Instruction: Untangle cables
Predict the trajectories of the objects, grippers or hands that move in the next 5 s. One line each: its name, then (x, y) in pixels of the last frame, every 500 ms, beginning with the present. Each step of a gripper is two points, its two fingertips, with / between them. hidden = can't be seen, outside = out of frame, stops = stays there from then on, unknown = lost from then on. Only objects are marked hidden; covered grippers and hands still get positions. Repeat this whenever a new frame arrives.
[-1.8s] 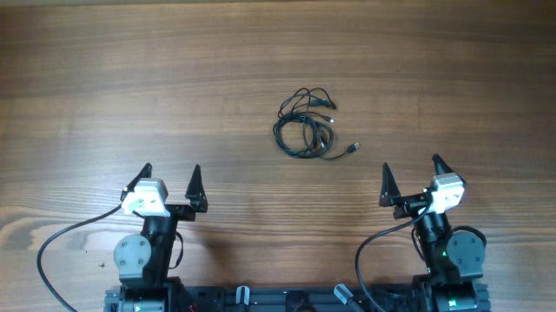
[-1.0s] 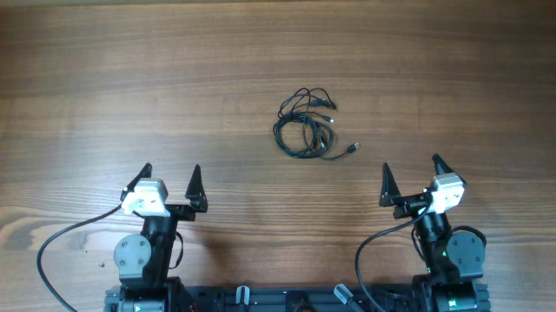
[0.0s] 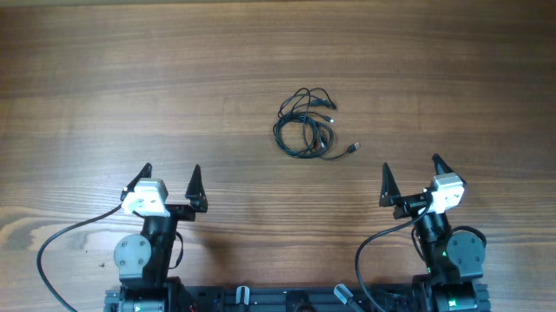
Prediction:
robot's left gripper: (151, 164)/(196, 166) (151, 164)/(196, 166) (151, 164)/(196, 166) (154, 166)/(196, 165) (155, 160)/(195, 153) (149, 157)/(192, 141) (148, 140)/(191, 125) (192, 110)/(232, 102) (253, 126)/(286, 124) (270, 136)/(299, 136) (263, 135)/(293, 133)
robot's right gripper: (386, 164)/(433, 156) (386, 164)/(433, 156) (386, 164)/(433, 156) (386, 164)/(430, 157) (386, 151)/(431, 147) (387, 147)/(434, 146) (385, 142)/(432, 139) stops

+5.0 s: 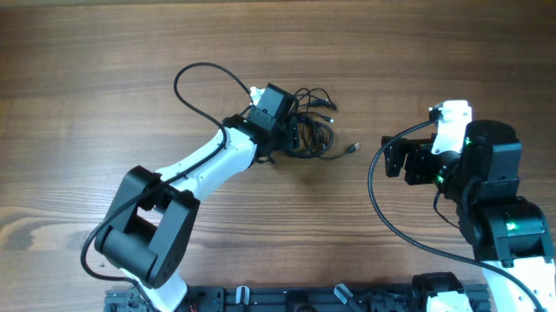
tangled black USB cables: (308, 127) (308, 127) (309, 132) (310, 140) (313, 137) (321, 129) (332, 131) (331, 135) (328, 135) (325, 136) (317, 138)
robot's left gripper: (263, 135)/(293, 133) (263, 141)/(288, 139) (267, 143)/(292, 142) (275, 147)/(279, 147) (289, 138)/(289, 138) (285, 120)/(285, 120) (306, 120)/(306, 119) stops
robot's right gripper: (384, 139)/(431, 137) (384, 139)/(431, 137) (384, 139)/(431, 137) (384, 139)/(431, 137) (380, 140)/(425, 137) (354, 149)/(391, 147) (344, 143)/(375, 144) (345, 143)/(362, 152) (342, 151)/(356, 164) (317, 149)/(335, 162) (308, 142)/(319, 154)

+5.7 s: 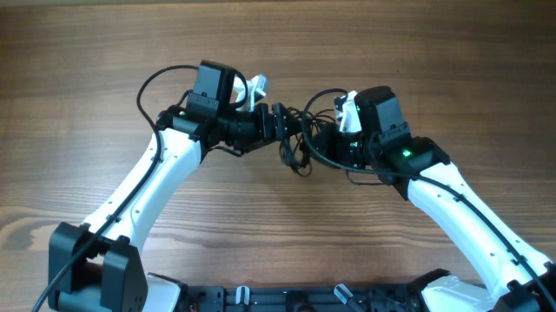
tangled black USB cables: (307, 140) (297, 138) (286, 126) (281, 118) (281, 118) (278, 120) (295, 127) (326, 139) (314, 129) (302, 120) (293, 113)
robot's left gripper: (277, 137)/(300, 129) (256, 118)/(279, 108) (235, 120)/(246, 112) (243, 123)/(257, 114) (267, 125)/(279, 121) (277, 122)/(278, 122) (235, 126)/(235, 126) (153, 111)/(153, 111) (173, 116)/(186, 105) (244, 116)/(266, 116) (247, 110)/(270, 109)
robot's right gripper: (302, 146)/(302, 147) (303, 142)/(304, 142) (289, 122)/(289, 123) (285, 124)/(285, 124) (282, 124)/(282, 125) (281, 123)/(282, 124) (318, 123)/(319, 123) (349, 131)/(349, 131) (315, 100)/(316, 100) (310, 101)/(310, 102) (310, 99)/(310, 99)

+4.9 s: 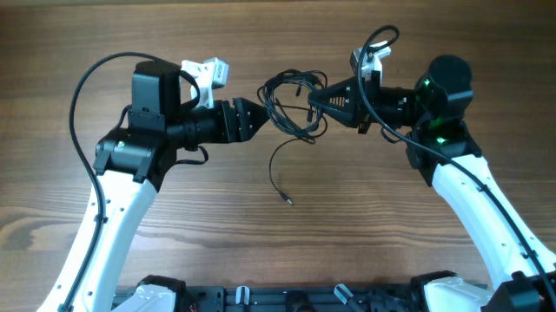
tangled black USB cables: (293, 113) (293, 114) (290, 120) (281, 134) (271, 148) (262, 152) (259, 151) (259, 151) (259, 151) (261, 152) (269, 160)
robot's left gripper: (246, 114)/(270, 113) (255, 97)/(277, 100) (274, 103)/(274, 103) (223, 111)/(223, 111) (202, 104)/(202, 103) (188, 114)/(208, 105) (240, 116)/(258, 113) (259, 126)/(278, 125) (262, 133)/(272, 132) (269, 137)/(269, 137) (291, 151)/(291, 151)
robot's right gripper: (310, 98)/(310, 98) (309, 101)/(309, 101) (310, 99)/(310, 99) (342, 101)/(342, 101) (359, 126)/(360, 127) (354, 141)/(364, 147) (354, 142)/(365, 148) (354, 142)/(365, 149) (354, 142)/(365, 149) (352, 142)/(363, 148) (329, 138)/(341, 143)

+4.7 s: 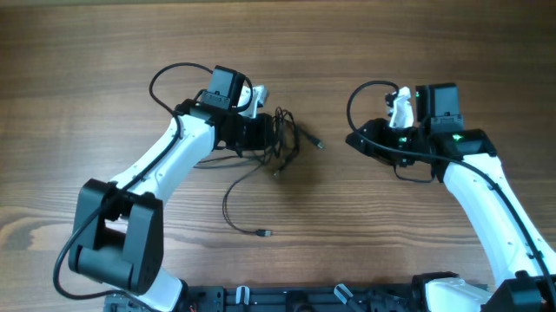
tangled black USB cables: (263, 153) (274, 165) (274, 164) (274, 163) (274, 162) (274, 162) (273, 162) (273, 161) (277, 161) (279, 163) (278, 165)
robot's left gripper: (277, 141)/(278, 141) (296, 155)/(296, 155) (277, 153)/(283, 153) (284, 148)/(291, 148) (285, 145)/(292, 145) (285, 144)/(290, 143) (285, 143)/(286, 143) (292, 142)/(292, 142) (297, 140)/(297, 140) (299, 143)/(299, 142) (302, 146)/(302, 146)
robot's right gripper: (346, 139)/(357, 144) (326, 138)/(339, 143) (322, 143)/(337, 149) (319, 135)/(334, 140) (320, 137)/(335, 142) (320, 137)/(335, 142) (320, 139)/(335, 144) (308, 138)/(322, 141) (297, 141)/(308, 144) (297, 135)/(303, 137) (294, 132)/(300, 136)

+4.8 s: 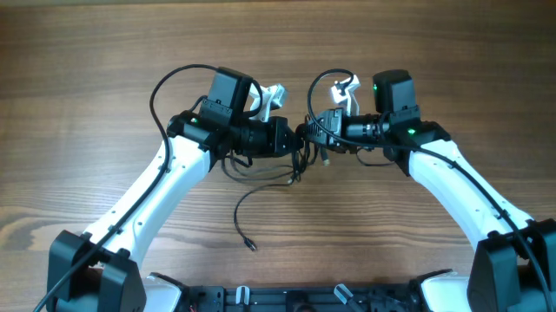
tangled black USB cables: (280, 165) (277, 167) (273, 168) (275, 160) (282, 146) (290, 131) (284, 149) (278, 165) (278, 165) (276, 162) (275, 159)
robot's left gripper: (302, 145)/(302, 145) (301, 148)/(301, 148) (295, 155)/(295, 155) (284, 152)/(284, 152) (242, 139)/(247, 138) (224, 135)/(224, 135) (276, 130)/(278, 130) (285, 138)/(291, 138) (295, 148)/(301, 148) (301, 134)/(304, 134) (292, 140)/(302, 138)
robot's right gripper: (297, 131)/(304, 135) (292, 133)/(295, 135) (294, 141)/(295, 141) (294, 145)/(294, 145) (290, 140)/(290, 140) (316, 91)/(316, 91) (299, 104)/(299, 104) (299, 106)/(299, 107) (291, 109)/(291, 110) stops

